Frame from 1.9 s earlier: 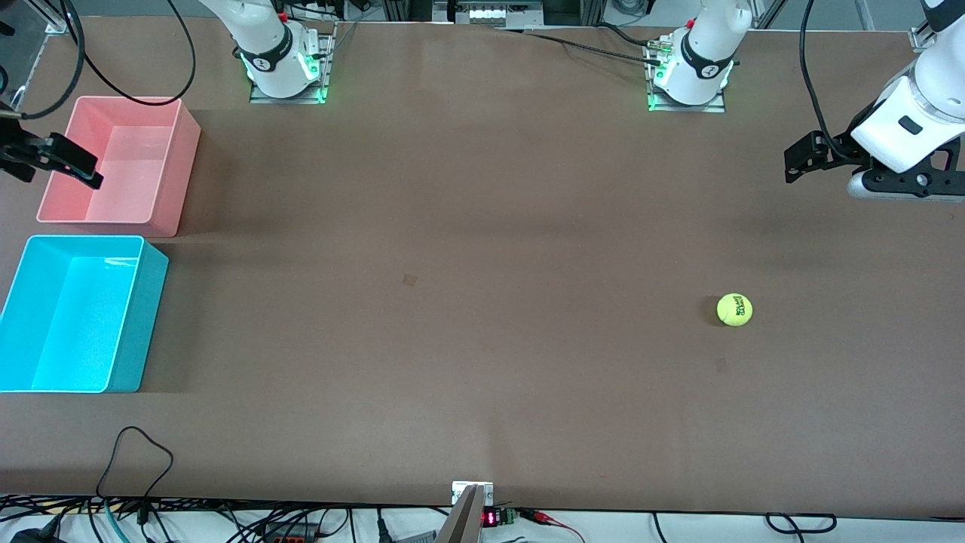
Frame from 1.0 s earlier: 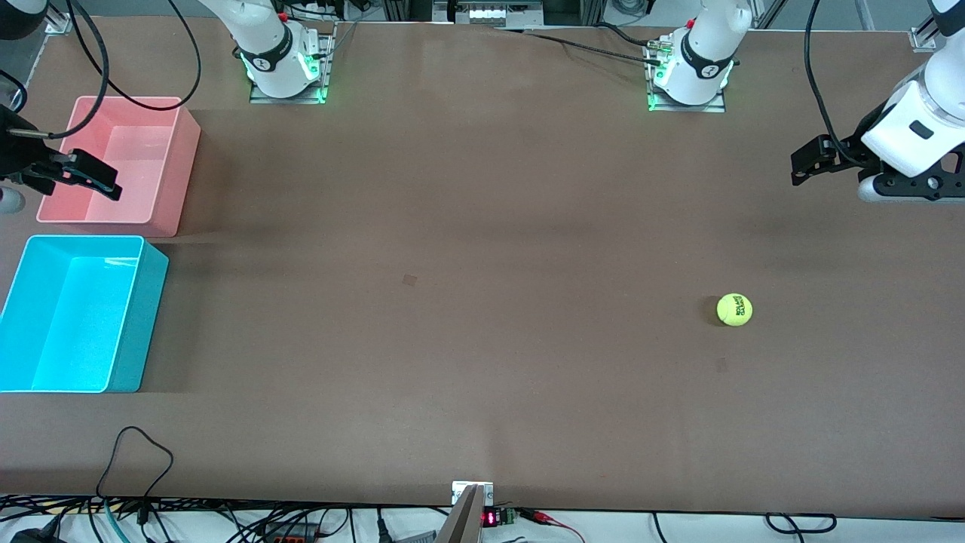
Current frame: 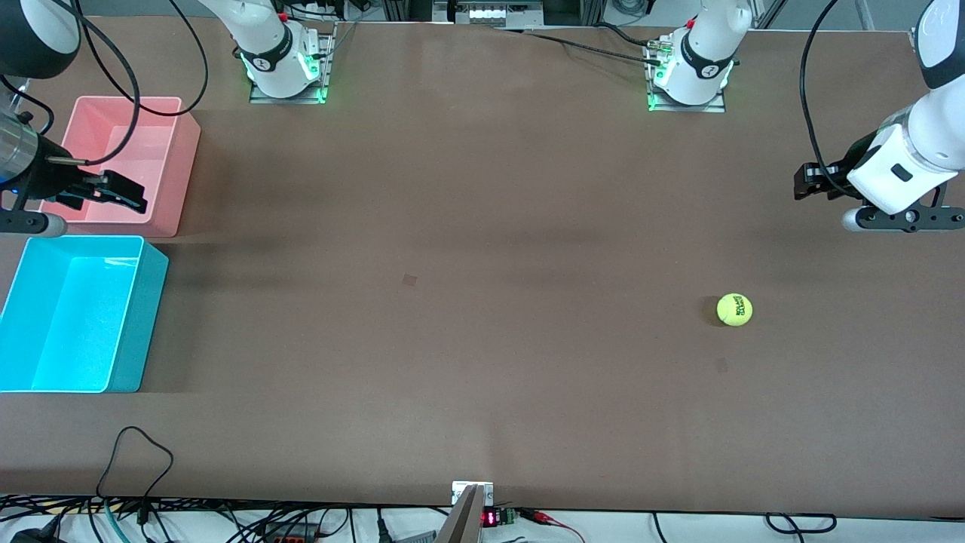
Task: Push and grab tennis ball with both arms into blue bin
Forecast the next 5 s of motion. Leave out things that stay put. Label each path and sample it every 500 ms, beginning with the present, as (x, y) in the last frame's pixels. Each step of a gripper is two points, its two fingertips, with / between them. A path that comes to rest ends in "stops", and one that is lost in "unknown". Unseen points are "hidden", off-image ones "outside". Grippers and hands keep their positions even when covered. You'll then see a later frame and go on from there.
yellow tennis ball: (734, 309) (734, 309) (734, 309) (734, 309) (734, 309) (734, 309) (734, 309) (673, 308) (568, 298) (478, 283) (405, 263)
robot's left gripper: (796, 194)/(829, 194) (812, 187)/(813, 187) (805, 168)/(805, 169) (818, 212)/(819, 212) (803, 276)/(803, 276) (782, 307)/(783, 308) (776, 307)/(776, 308) (696, 308)/(696, 308) (685, 304)/(685, 305) (742, 286)/(742, 286) (818, 245)/(820, 248)
robot's right gripper: (83, 205)/(142, 208) (95, 209)/(152, 211) (98, 210)/(155, 212) (107, 211)/(164, 212) (117, 211)/(173, 211) (117, 211)/(174, 212) (134, 218)/(188, 218) (173, 226)/(224, 222) (173, 227)/(224, 223) (177, 232)/(227, 228) (207, 245)/(255, 240)

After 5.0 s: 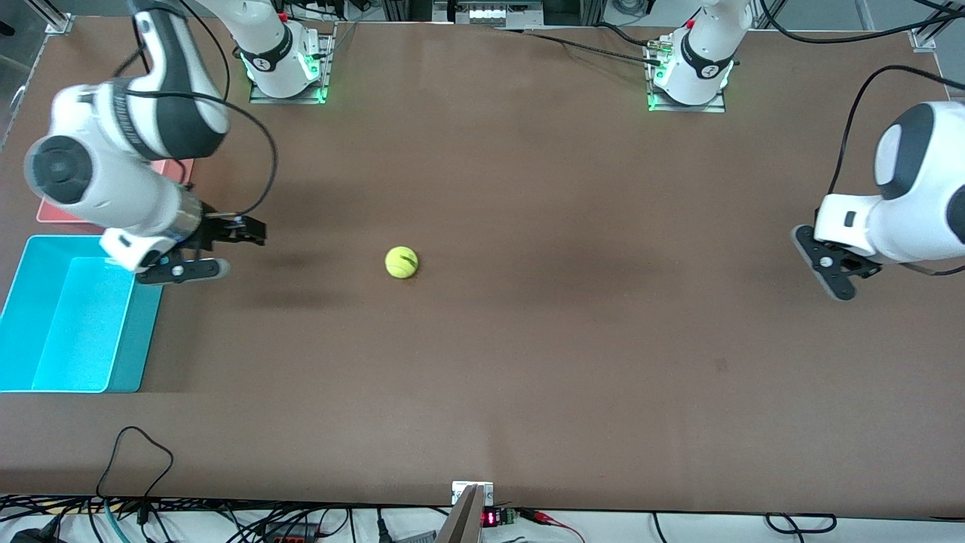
yellow tennis ball: (401, 262) (356, 241) (326, 220) (313, 205) stops
robot's left gripper: (819, 243)/(823, 247) (840, 198)/(875, 227) (845, 173)/(898, 195) (835, 177)/(890, 193) (835, 177)/(890, 193) (843, 180)/(899, 193) (849, 208)/(909, 203) (834, 205)/(891, 203) (832, 205)/(889, 203) stops
robot's right gripper: (211, 246)/(259, 240) (254, 221)/(297, 217) (249, 189)/(290, 188) (263, 188)/(302, 186) (267, 190)/(305, 187) (282, 196)/(319, 190) (288, 200)/(325, 192) (290, 198)/(326, 190) (291, 197)/(326, 190) (292, 198)/(328, 191) (299, 199)/(323, 193)

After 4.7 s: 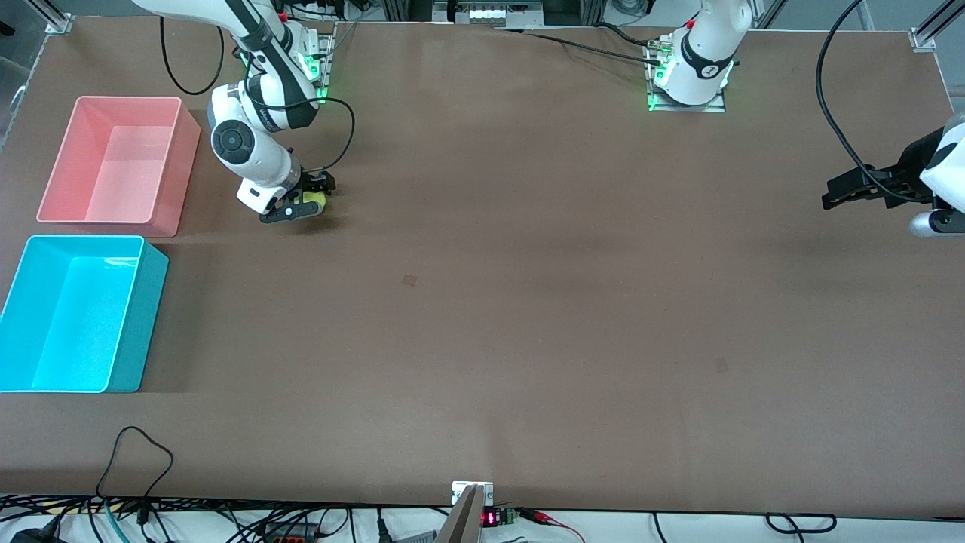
yellow tennis ball: (311, 199) (303, 206) (296, 214) (264, 224) (183, 241) (103, 258) (88, 267) (103, 273) (115, 281) stops
robot's right gripper: (295, 199)/(327, 192) (300, 199)/(323, 194) (299, 207)/(321, 202) (260, 224)/(285, 220) (150, 247)/(179, 245) (85, 260)/(113, 259) (82, 267)/(108, 266) (107, 266)/(131, 265) (100, 268)/(139, 266) (58, 273)/(104, 270) (22, 247)/(82, 236)

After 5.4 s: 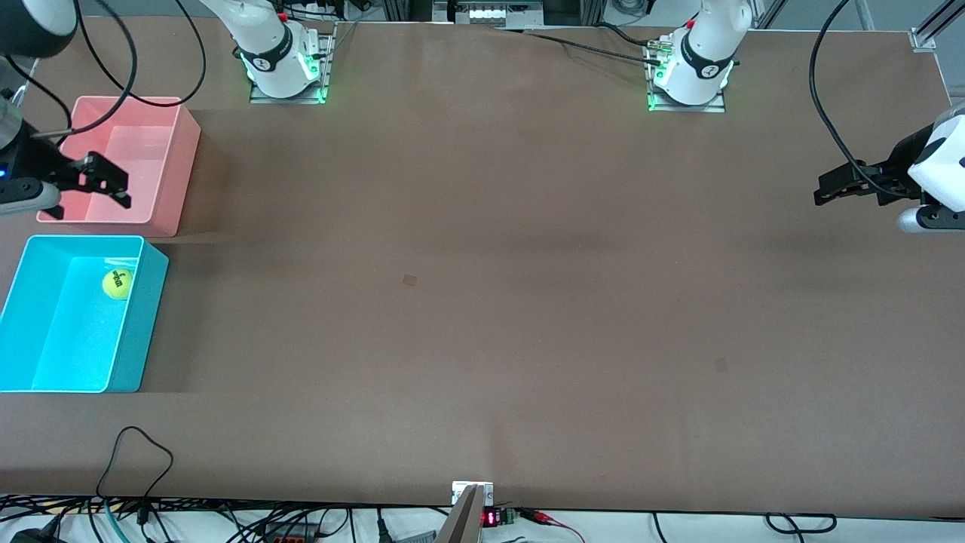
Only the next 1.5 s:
robot's right gripper: (64, 216)/(125, 205) (69, 187)/(134, 179) (90, 176)/(155, 173) (102, 190)/(164, 187)

